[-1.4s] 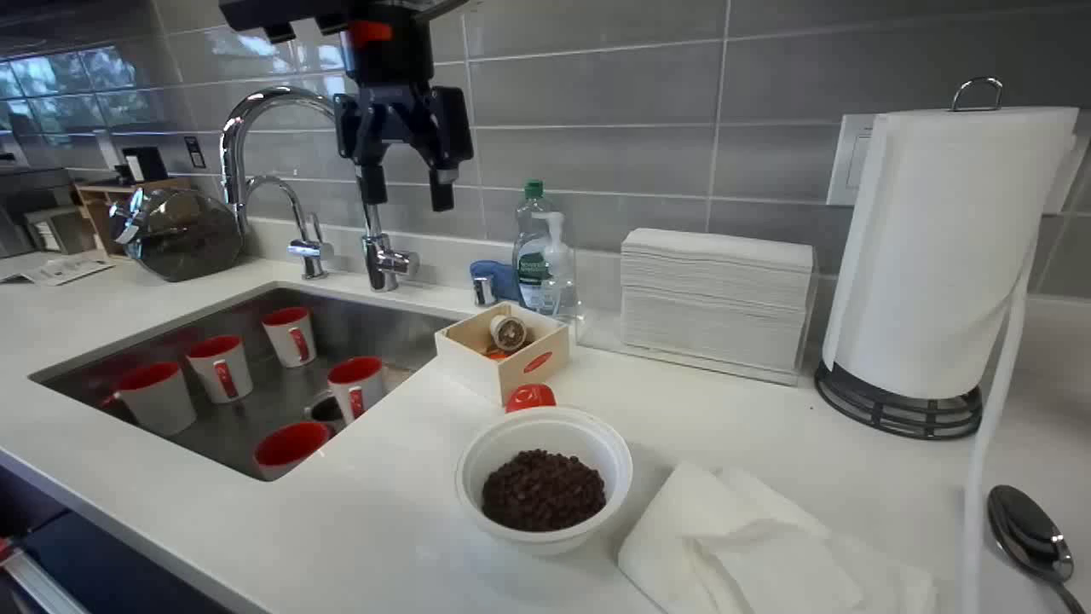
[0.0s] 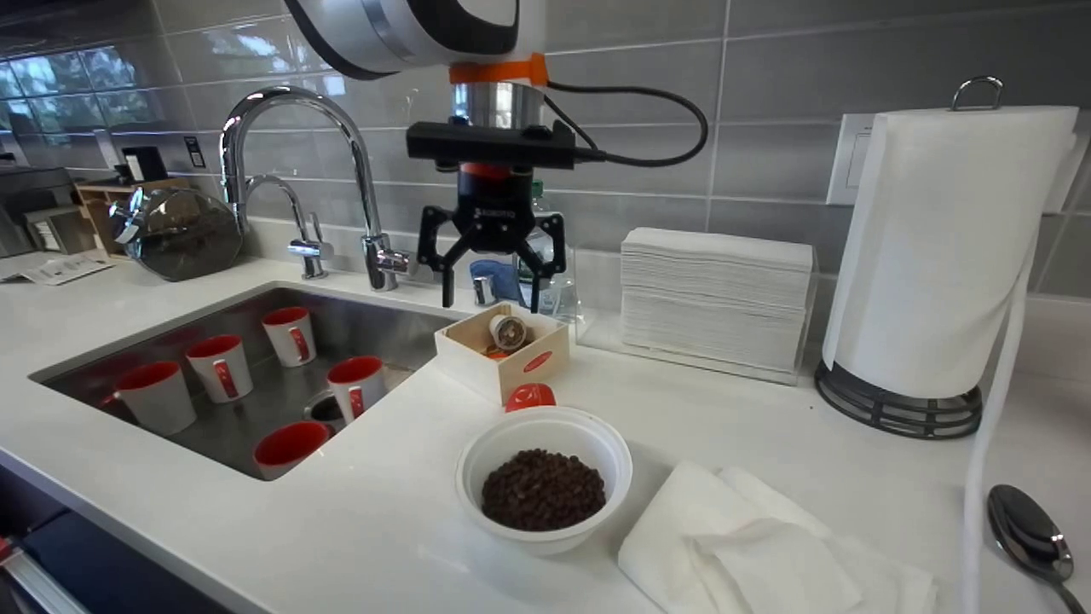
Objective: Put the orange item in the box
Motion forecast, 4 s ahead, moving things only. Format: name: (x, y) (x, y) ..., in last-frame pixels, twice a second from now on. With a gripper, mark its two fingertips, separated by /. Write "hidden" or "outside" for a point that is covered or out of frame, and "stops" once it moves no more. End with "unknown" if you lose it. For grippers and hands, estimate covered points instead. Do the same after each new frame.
orange-red rounded item: (530, 403) (530, 403) (530, 403) (531, 403) (534, 399) (538, 368) (514, 314) (501, 323) (496, 343)
gripper: (533, 311)/(453, 308) (565, 361)/(491, 362) (573, 390)/(499, 390) (557, 408)/(510, 408) (546, 407)/(527, 407) (555, 370)/(537, 371) (526, 306)/(509, 308) (512, 300)/(482, 304) (523, 294)/(457, 299)

